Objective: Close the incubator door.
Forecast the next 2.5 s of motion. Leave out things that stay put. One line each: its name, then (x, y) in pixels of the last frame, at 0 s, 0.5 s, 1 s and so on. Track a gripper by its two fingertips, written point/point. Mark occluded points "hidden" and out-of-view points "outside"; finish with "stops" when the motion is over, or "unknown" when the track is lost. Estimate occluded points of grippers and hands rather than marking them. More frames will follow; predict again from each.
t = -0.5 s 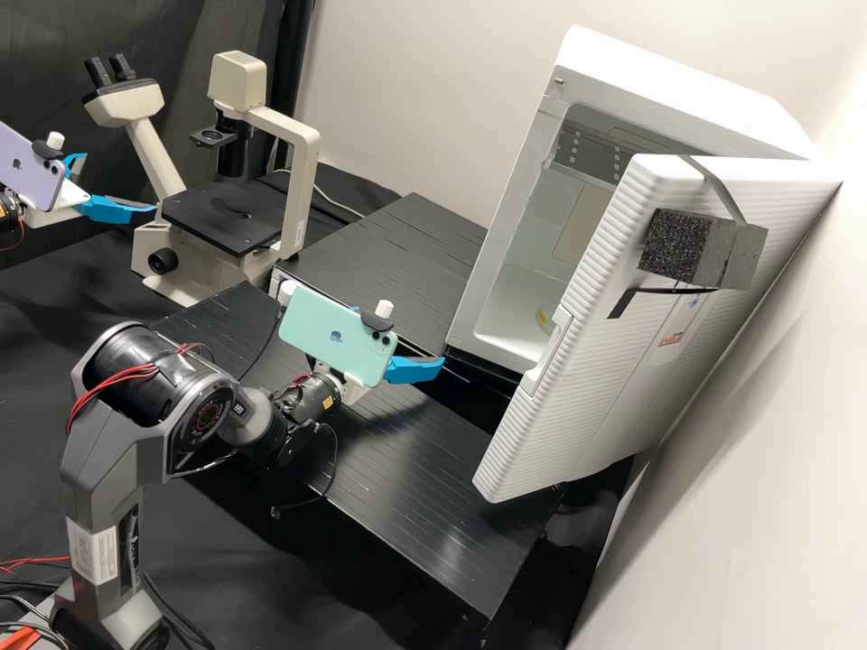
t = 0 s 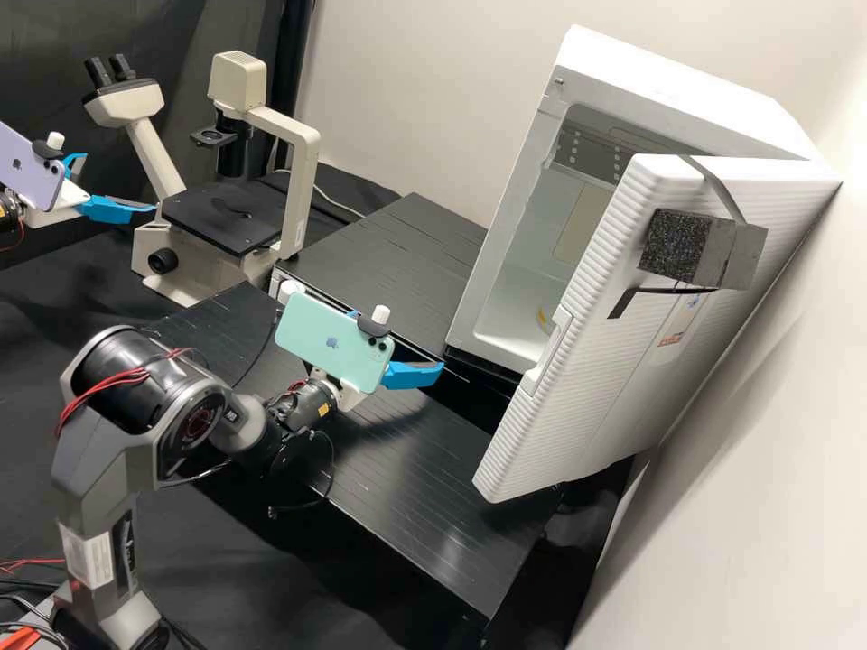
white ribbed incubator door: (650, 314) (650, 314) (650, 314) (643, 295) (635, 276) (627, 257)
right gripper: (356, 311)/(443, 364) (366, 279)/(466, 352) (448, 340)/(527, 451) (430, 318)/(513, 416) (411, 297)/(499, 381) (393, 275)/(485, 347)

